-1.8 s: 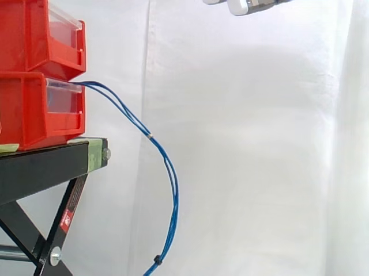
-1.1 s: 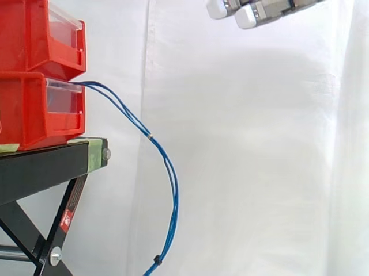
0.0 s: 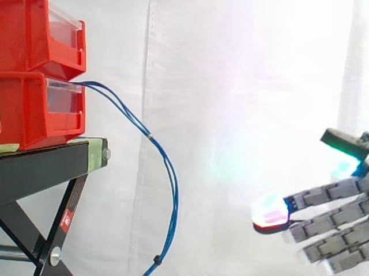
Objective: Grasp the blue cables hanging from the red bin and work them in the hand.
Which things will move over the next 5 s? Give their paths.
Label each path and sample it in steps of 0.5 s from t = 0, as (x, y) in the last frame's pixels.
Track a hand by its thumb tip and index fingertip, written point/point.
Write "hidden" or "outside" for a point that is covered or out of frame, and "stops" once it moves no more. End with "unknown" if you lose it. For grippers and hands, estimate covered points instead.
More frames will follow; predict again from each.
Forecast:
blue cable bundle: (164, 155) (164, 155) (164, 155) (160, 158) (161, 158) (159, 158) (183, 154) (222, 153) (230, 147) (238, 141) (238, 135)
five-fingered robot hand: (319, 154)/(258, 214) (216, 99)/(149, 157) (178, 71)/(110, 141) (168, 117)/(97, 193) (164, 148)/(89, 228) (157, 150)/(84, 237) (163, 108)/(90, 205) (168, 85)/(94, 185) (177, 73)/(108, 180) (185, 60)/(122, 175) (174, 43)/(125, 144)

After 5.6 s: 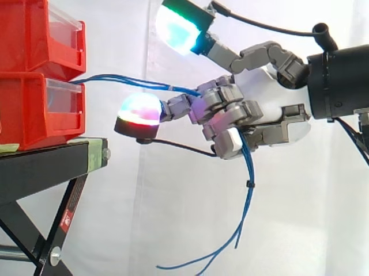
blue cable bundle: (238, 129) (236, 124) (240, 121) (238, 115) (235, 104) (238, 106) (245, 107) (248, 108) (250, 104) (253, 100) (252, 101)
five-fingered robot hand: (160, 21)/(128, 106) (158, 24)/(130, 101) (162, 34)/(139, 98) (161, 35)/(142, 91) (157, 28)/(140, 79) (159, 40)/(146, 80) (166, 56)/(165, 81) (169, 61)/(170, 85) (171, 63)/(175, 84) (174, 66)/(179, 84) (169, 66)/(176, 85)

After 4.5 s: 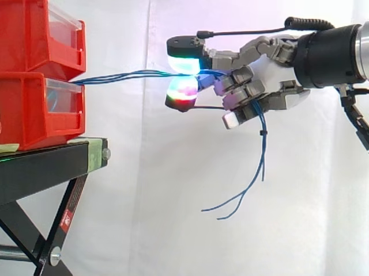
blue cable bundle: (253, 100) (252, 101) (248, 97) (248, 88) (254, 86) (256, 88) (255, 89) (251, 87) stops
five-fingered robot hand: (174, 66)/(179, 84) (169, 66)/(176, 85) (163, 60)/(171, 80) (160, 52)/(169, 72) (164, 50)/(175, 70) (165, 52)/(176, 72) (164, 52)/(174, 73) (162, 49)/(172, 70) (160, 47)/(170, 67) (161, 50)/(170, 70) (161, 49)/(170, 69)

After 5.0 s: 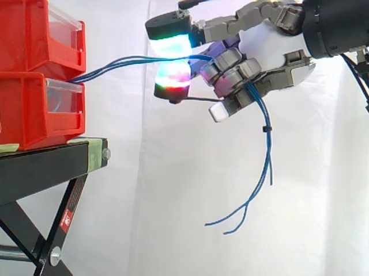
blue cable bundle: (249, 85) (248, 85) (247, 85) (246, 85) (245, 85) (248, 85) (250, 87) (251, 86) (254, 84) (257, 78) (255, 71)
five-fingered robot hand: (161, 49)/(170, 69) (162, 51)/(169, 70) (163, 53)/(168, 71) (162, 51)/(168, 70) (160, 46)/(168, 68) (160, 35)/(171, 68) (164, 40)/(180, 69) (168, 43)/(186, 69) (173, 48)/(189, 69) (175, 54)/(186, 70) (175, 53)/(176, 70)

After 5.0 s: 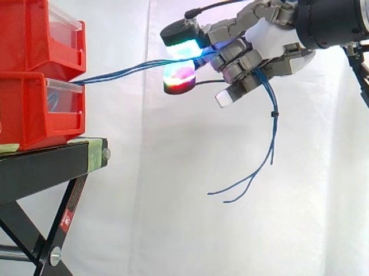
blue cable bundle: (255, 71) (254, 71) (252, 72) (250, 72) (246, 69) (246, 69) (247, 70) (248, 70) stops
five-fingered robot hand: (175, 53)/(176, 70) (172, 50)/(173, 69) (169, 47)/(170, 68) (165, 44)/(167, 67) (157, 29)/(157, 56) (155, 25)/(157, 54) (153, 21)/(158, 52) (156, 31)/(158, 54) (158, 35)/(158, 56) (160, 38)/(158, 57) (164, 43)/(159, 60)

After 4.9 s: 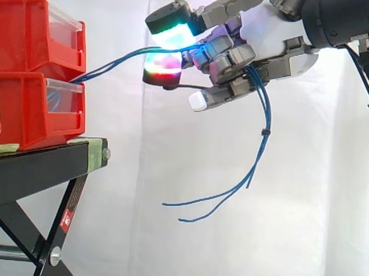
five-fingered robot hand: (163, 42)/(159, 60) (166, 45)/(159, 61) (168, 47)/(158, 61) (166, 46)/(157, 59) (161, 42)/(156, 58) (163, 44)/(156, 60) (165, 49)/(157, 63) (165, 49)/(156, 62) (165, 48)/(155, 61) (163, 47)/(153, 60) (161, 46)/(151, 59)

